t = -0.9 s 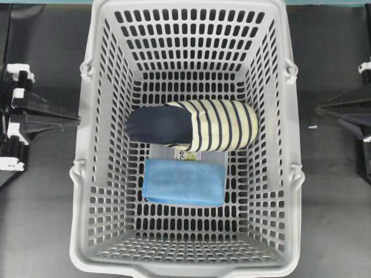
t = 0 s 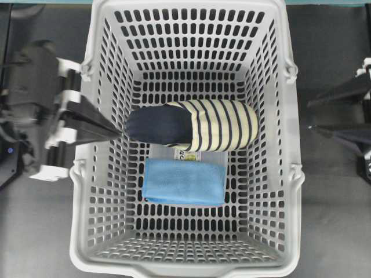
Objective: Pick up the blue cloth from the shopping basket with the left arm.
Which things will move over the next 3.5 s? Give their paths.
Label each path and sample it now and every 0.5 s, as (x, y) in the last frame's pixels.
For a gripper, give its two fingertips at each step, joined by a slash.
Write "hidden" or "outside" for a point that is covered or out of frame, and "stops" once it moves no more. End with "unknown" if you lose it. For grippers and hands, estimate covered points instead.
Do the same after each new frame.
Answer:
blue cloth: (184, 182) (184, 182) (184, 182) (183, 183) (183, 187) (185, 179) (191, 165) (192, 153)
robot's left gripper: (136, 130)/(136, 135) (183, 134)/(181, 181) (208, 155)/(207, 199) (202, 162)/(198, 203) (196, 171)/(194, 195) (206, 174)/(205, 184) (214, 158)/(214, 171) (217, 141)/(216, 155)
robot's right gripper: (327, 130)/(324, 91) (329, 133)/(324, 85) (330, 133)/(325, 84) (330, 132)/(326, 84) (329, 131)/(325, 83) (330, 132)/(326, 84) (337, 132)/(333, 84) (339, 132)/(334, 84)

